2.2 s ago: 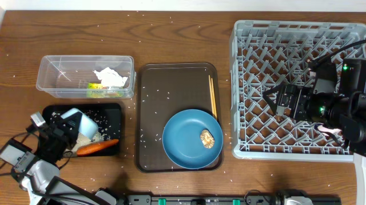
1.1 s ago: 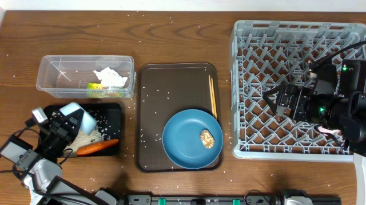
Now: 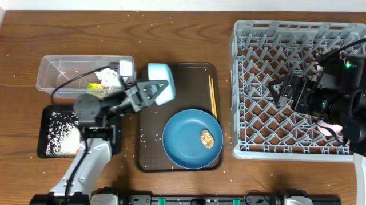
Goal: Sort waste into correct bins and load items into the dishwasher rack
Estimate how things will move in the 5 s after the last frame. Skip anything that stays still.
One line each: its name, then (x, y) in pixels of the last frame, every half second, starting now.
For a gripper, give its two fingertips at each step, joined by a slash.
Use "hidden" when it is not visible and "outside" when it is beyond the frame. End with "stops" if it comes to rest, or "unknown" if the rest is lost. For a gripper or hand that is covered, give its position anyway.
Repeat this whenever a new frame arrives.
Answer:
light blue bowl: (161, 84) (217, 61) (261, 68) (274, 77) (265, 75) (260, 72) (257, 71) (255, 75) (254, 78) stops
robot's left gripper: (167, 81)/(167, 81) (226, 57)/(226, 58) (270, 65)/(270, 65) (284, 74)/(284, 74) (273, 69)/(274, 69) (265, 68)/(271, 68) (243, 67)/(252, 66) (232, 68)/(243, 65) (177, 79)/(200, 74) (152, 111)/(176, 115) (152, 130)/(172, 135)
robot's right gripper: (271, 85)/(302, 94) (288, 82)/(320, 96) (291, 86)/(323, 101) (291, 89)/(322, 105) (291, 91)/(323, 107) (291, 92)/(324, 108) (291, 93)/(323, 109) (291, 93)/(324, 109) (291, 95)/(323, 112) stops

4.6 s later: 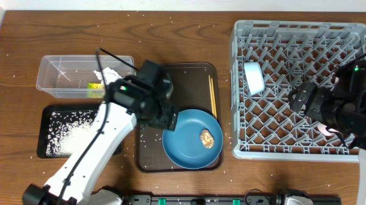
blue plate: (193, 139) (193, 139) (193, 139) (193, 139) (176, 130) (170, 126) (171, 127) (172, 128) (173, 130) stops
brown food scrap: (207, 138) (207, 138) (207, 138) (207, 138) (191, 131) (186, 129) (186, 130) (187, 131) (188, 132) stops
robot's left gripper: (153, 118)/(176, 123) (154, 129)/(174, 135) (162, 128)/(172, 132) (161, 128)/(170, 132) (145, 112)/(151, 114) (146, 111)/(161, 114) (168, 137)/(182, 146) (168, 145)/(181, 153) (155, 129)/(171, 137) (134, 124)/(149, 126) (148, 125)/(156, 126)
robot's right gripper: (290, 96)/(323, 111) (289, 96)/(322, 111) (289, 96)/(322, 111) (289, 96)/(322, 112) (289, 98)/(322, 113) (289, 98)/(322, 114) (289, 99)/(321, 114) (289, 99)/(321, 115) (288, 100)/(321, 115) (288, 102)/(321, 118) (288, 103)/(321, 119)

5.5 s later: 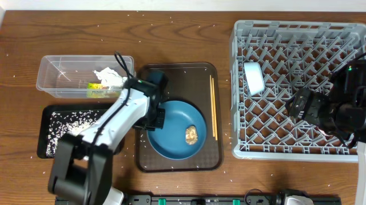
blue plate: (177, 130) (118, 112) (69, 111) (53, 114) (53, 112) (57, 110) (112, 92) (160, 79) (179, 89) (198, 99) (197, 108)
brown food scrap: (192, 135) (133, 114) hidden hidden hidden (96, 121) (96, 121) (96, 121) hidden hidden hidden
robot's left gripper: (148, 128)/(149, 128) (90, 117)/(91, 116) (34, 135)/(35, 134) (36, 127)/(36, 127) (35, 118)/(35, 118) (39, 113)/(40, 113) (55, 107)/(56, 107) (135, 83)/(136, 83) (163, 82)/(164, 83) (163, 82)/(174, 85) (163, 81)/(179, 86)
robot's right gripper: (288, 105)/(321, 120) (288, 104)/(321, 120) (288, 105)/(321, 120) (288, 103)/(321, 117) (287, 104)/(321, 117) (287, 106)/(321, 120) (283, 100)/(315, 113) (245, 80)/(266, 75) (214, 92)/(235, 81) (219, 84)/(225, 81) (244, 87)/(246, 87)

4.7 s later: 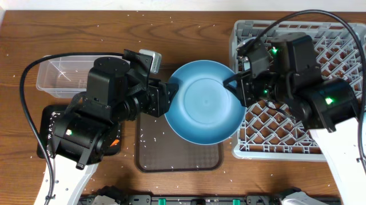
blue plate: (205, 102) (191, 111) (178, 119) (167, 126) (168, 127) (171, 128) (177, 128) (181, 120) (184, 115) (187, 118) (202, 114)
robot's left gripper: (162, 81)/(178, 86) (163, 80)/(179, 86) (152, 100)/(168, 104) (141, 118)/(156, 119) (134, 115)/(148, 115) (146, 122)/(153, 123) (151, 127)/(152, 127) (152, 111)/(153, 111) (156, 111)/(156, 111) (158, 110)/(159, 110) (147, 105)/(173, 112)
robot's right gripper: (226, 83)/(230, 81) (270, 85)/(272, 85) (293, 87)/(297, 87) (273, 93)/(286, 94) (271, 95)/(286, 96) (270, 96)/(287, 96) (269, 96)/(287, 97) (240, 100)/(256, 100) (204, 109)/(216, 103) (209, 107)/(209, 106) (216, 114)/(217, 113)

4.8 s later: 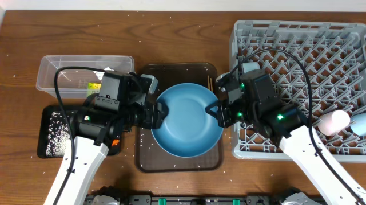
blue plate: (187, 120) (224, 106) (301, 79) hidden hidden hidden (340, 71) (331, 74) (316, 78) (313, 79) (313, 79)
robot's left gripper: (150, 107)/(169, 112) (144, 97)/(172, 105) (143, 97)/(171, 106) (143, 100)/(170, 109) (142, 102)/(170, 111) (142, 103)/(170, 112) (142, 105)/(169, 114) (142, 106)/(169, 114) (142, 105)/(169, 114) (138, 93)/(168, 103) (135, 93)/(165, 104)
robot's right gripper: (208, 109)/(209, 109) (255, 100)/(255, 100) (358, 74)/(358, 74) outside outside outside outside (339, 31)/(361, 19) (338, 14)/(365, 10) (320, 19)/(346, 3) (259, 49)/(257, 20)

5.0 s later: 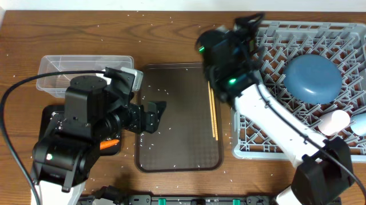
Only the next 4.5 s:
wooden chopstick: (211, 106) (211, 106) (211, 106) (211, 106) (211, 106) (210, 106) (210, 106) (211, 108) (207, 90) (251, 78)
robot's left gripper: (135, 93)/(165, 104) (114, 99)/(148, 104) (88, 131)/(123, 124) (76, 137)/(111, 125) stops
robot's right gripper: (259, 49)/(257, 20) (203, 102)/(220, 81) (205, 101)/(219, 101) (202, 109)/(214, 109) (201, 113)/(210, 113) (205, 112)/(214, 112) (210, 115)/(211, 115) (211, 115)/(211, 115) (205, 94)/(205, 94) (259, 86)/(259, 86)

